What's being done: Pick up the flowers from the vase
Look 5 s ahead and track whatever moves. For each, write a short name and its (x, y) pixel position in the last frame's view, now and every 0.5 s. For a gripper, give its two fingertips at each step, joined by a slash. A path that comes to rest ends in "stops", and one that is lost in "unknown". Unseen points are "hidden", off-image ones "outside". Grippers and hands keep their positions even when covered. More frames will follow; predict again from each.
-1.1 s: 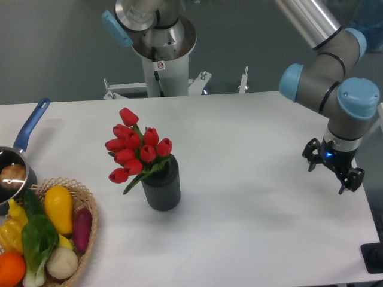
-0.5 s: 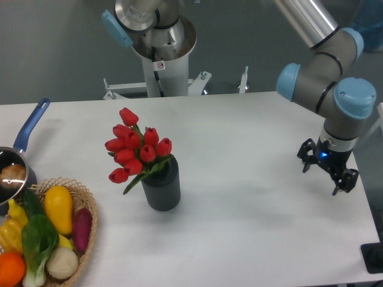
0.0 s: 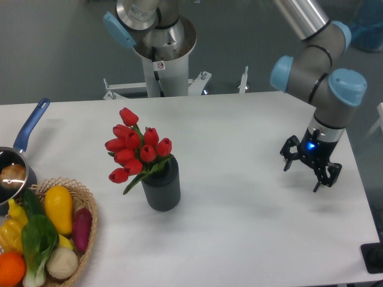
red tulip bouquet: (138, 149) (138, 149) (138, 149) (138, 149) (138, 149) (138, 151) (137, 156) (138, 159) (129, 145) (132, 132) (145, 120)
dark gray ribbed vase: (161, 184) (161, 184) (161, 184) (161, 184) (161, 184) (161, 184) (159, 185) (156, 185) (154, 179) (148, 177) (141, 178)
gripper: (316, 189)/(288, 170) (296, 185)/(270, 166) (262, 172)/(235, 151) (216, 163)/(192, 137) (187, 163)/(165, 133) (170, 173)/(150, 142) (154, 170)/(151, 165) (154, 166)/(154, 166) (138, 150)/(138, 150) (136, 143)/(136, 143) (153, 135)/(153, 135)

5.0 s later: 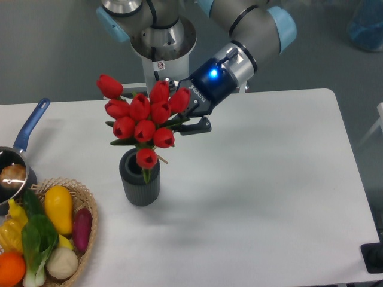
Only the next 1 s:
red tulip bouquet: (145, 120) (145, 108) (161, 100)
gripper: (153, 135)/(153, 135) (152, 125)/(152, 125) (164, 118)/(164, 118)

